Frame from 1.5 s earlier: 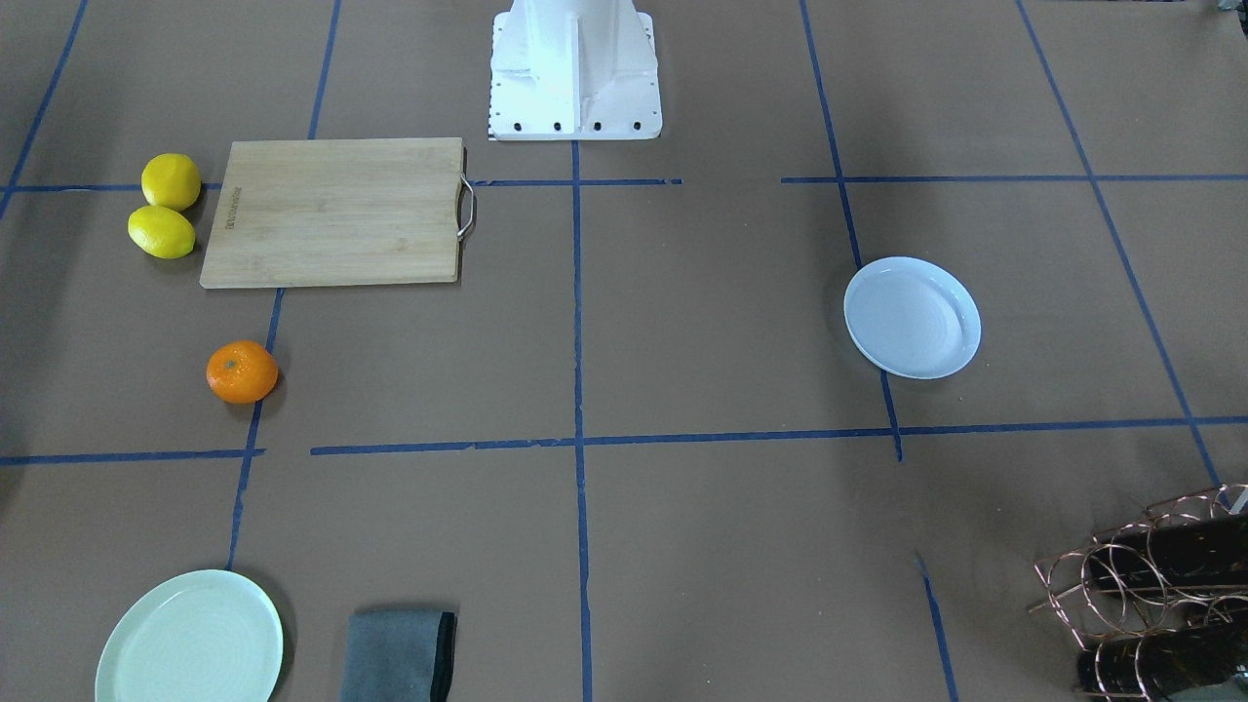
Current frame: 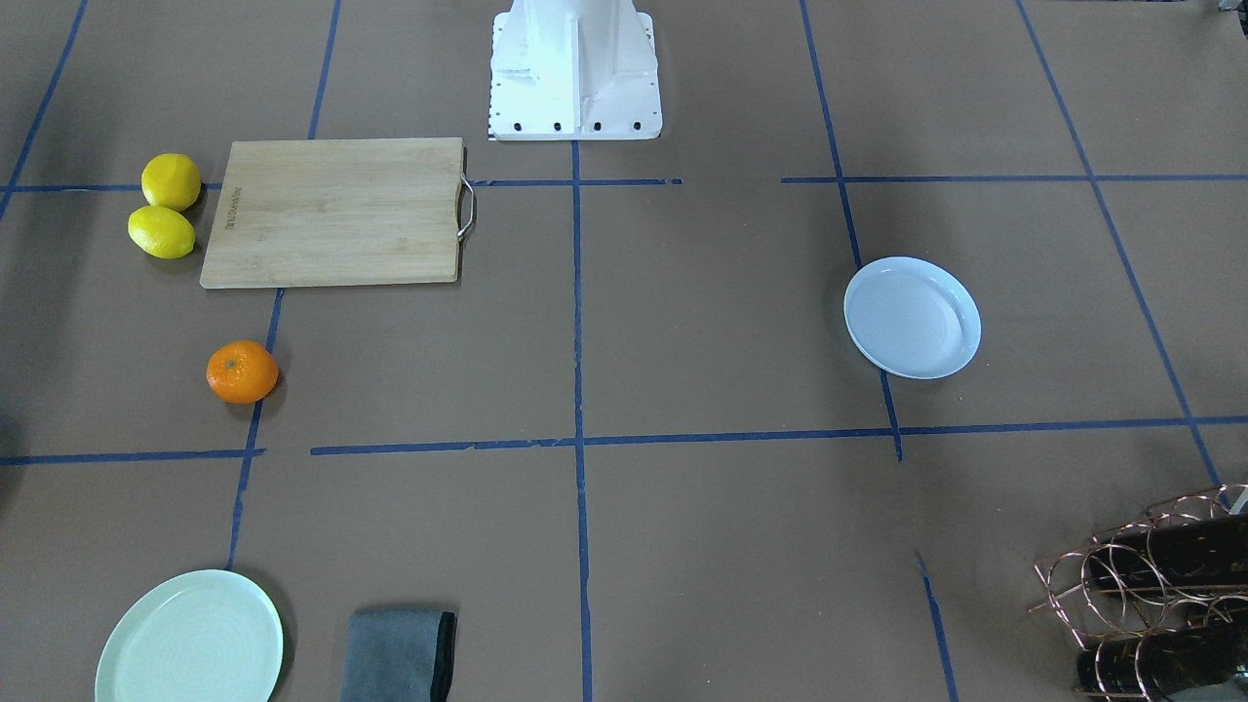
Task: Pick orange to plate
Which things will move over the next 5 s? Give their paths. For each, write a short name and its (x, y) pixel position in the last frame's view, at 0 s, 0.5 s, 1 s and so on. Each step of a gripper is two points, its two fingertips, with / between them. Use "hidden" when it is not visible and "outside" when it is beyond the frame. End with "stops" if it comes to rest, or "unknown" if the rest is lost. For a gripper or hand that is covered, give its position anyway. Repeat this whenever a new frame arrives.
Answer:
pale blue plate: (913, 318) (913, 318) (913, 318) (913, 318) (913, 318) (882, 321) (835, 326) (766, 332) (683, 340) (599, 347) (575, 349)
robot's left gripper: outside (1209, 305)/(1129, 270) (1050, 320)/(1007, 310) (991, 325)/(962, 322) (987, 326)/(959, 324) (967, 325)/(963, 325) (929, 322)/(928, 322) (802, 356)/(800, 355) (655, 355)/(654, 355) (644, 359)/(641, 358) (701, 352)/(649, 334)

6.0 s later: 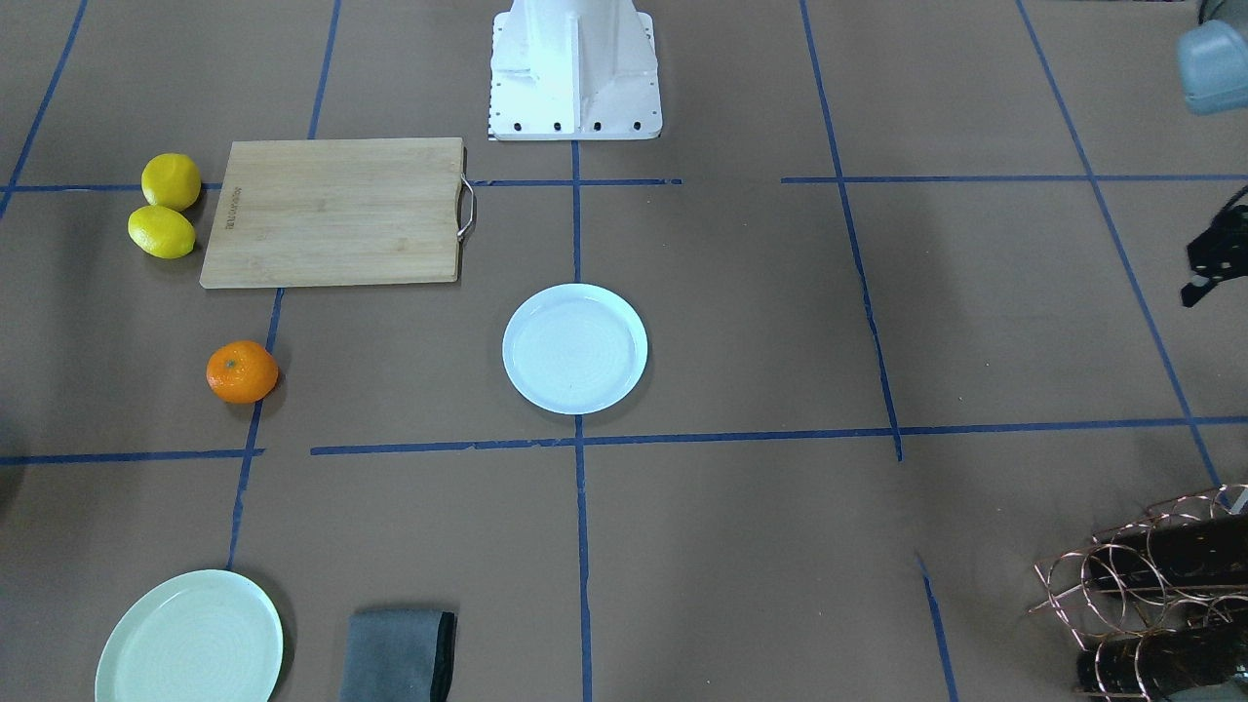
orange: (242, 372) (242, 372) (242, 372) (242, 372) (242, 372) (242, 372) (242, 372) (243, 372) (284, 368) (325, 363) (370, 358)
robot's left gripper: outside/(1185, 302) outside outside stops
robot's right gripper: outside (43, 279)/outside (176, 313)/(91, 338) (259, 330)/(177, 349) (274, 348)/(194, 365) (274, 358)/(195, 374) (276, 361)/(199, 376) (279, 363)/(202, 377) (289, 376)/(216, 390) (296, 377)/(231, 390) (413, 364)/(351, 374)

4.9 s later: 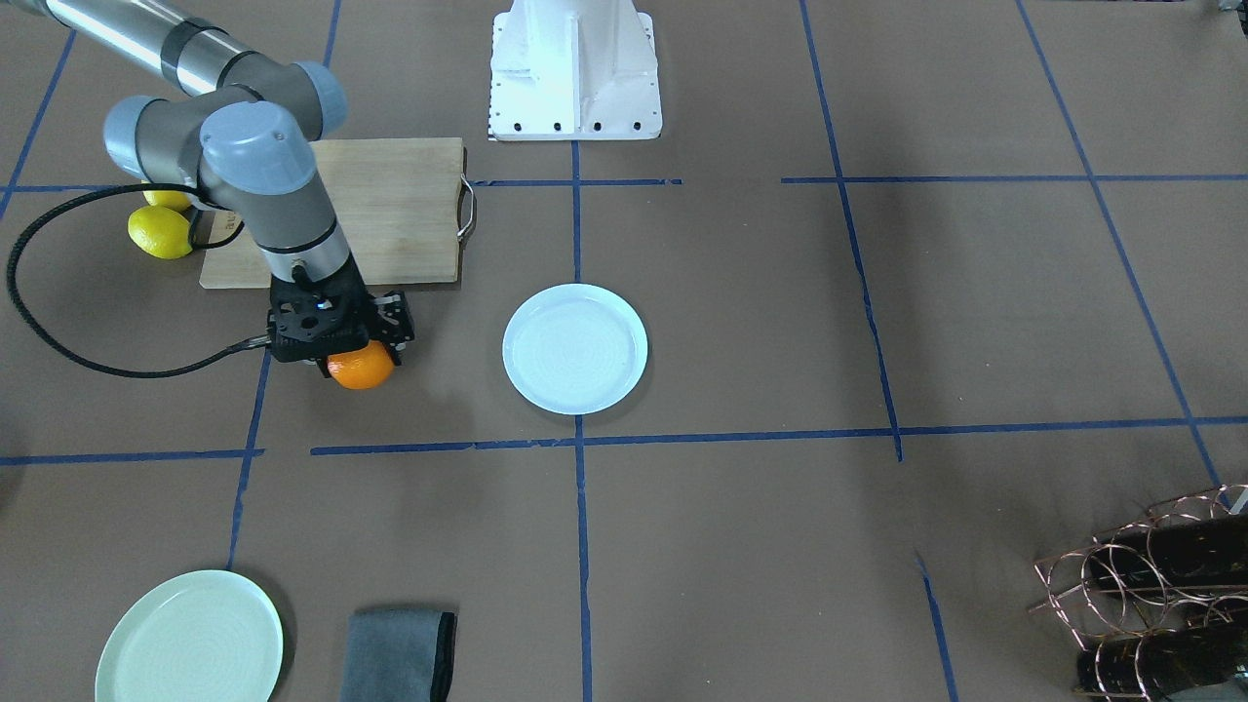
orange: (361, 359) (435, 354) (509, 349) (575, 345) stops
robot's right gripper: (393, 365)/(331, 376) (527, 351)/(465, 355) (605, 358)/(547, 356) (605, 359)/(549, 357) (611, 358)/(542, 355) (514, 348)/(433, 357) (220, 309)/(117, 340) outside outside outside outside

